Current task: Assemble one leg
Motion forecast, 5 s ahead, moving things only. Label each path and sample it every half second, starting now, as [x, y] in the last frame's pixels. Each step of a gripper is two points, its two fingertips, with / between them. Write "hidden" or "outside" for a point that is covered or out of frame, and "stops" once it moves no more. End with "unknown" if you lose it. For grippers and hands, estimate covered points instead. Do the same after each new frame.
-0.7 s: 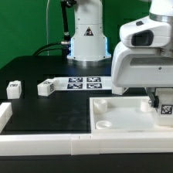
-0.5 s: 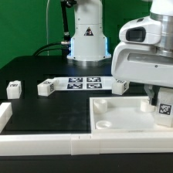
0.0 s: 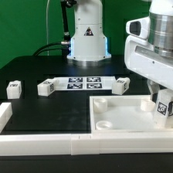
gripper: [159, 103]/[171, 110] [151, 101]/outside [149, 106]/outside [150, 111]/outside [157, 109]/[170, 106] [157, 106]/outside [162, 104]/outside [157, 100]/outside [154, 103]/outside [150, 108]/outside [151, 111]/outside

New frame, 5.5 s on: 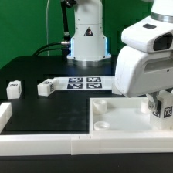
white table leg with markers: [162, 110] [164, 110] [165, 110] [165, 110] [164, 110] [164, 110] [164, 110] [161, 109] [158, 109] [153, 108] [147, 108]
white square tabletop: [128, 118] [128, 117] [129, 116] [129, 117] [129, 118] [129, 118] [129, 117] [126, 115] [124, 112] [122, 112] [120, 113]
gripper: [157, 108]/[169, 105] [158, 105]/outside [161, 103]/outside [156, 101]/outside [151, 104]/outside [153, 110]/outside [157, 109]/outside [158, 107]/outside [154, 104]/[170, 108] [136, 98]/[149, 107] [131, 95]/[156, 111]

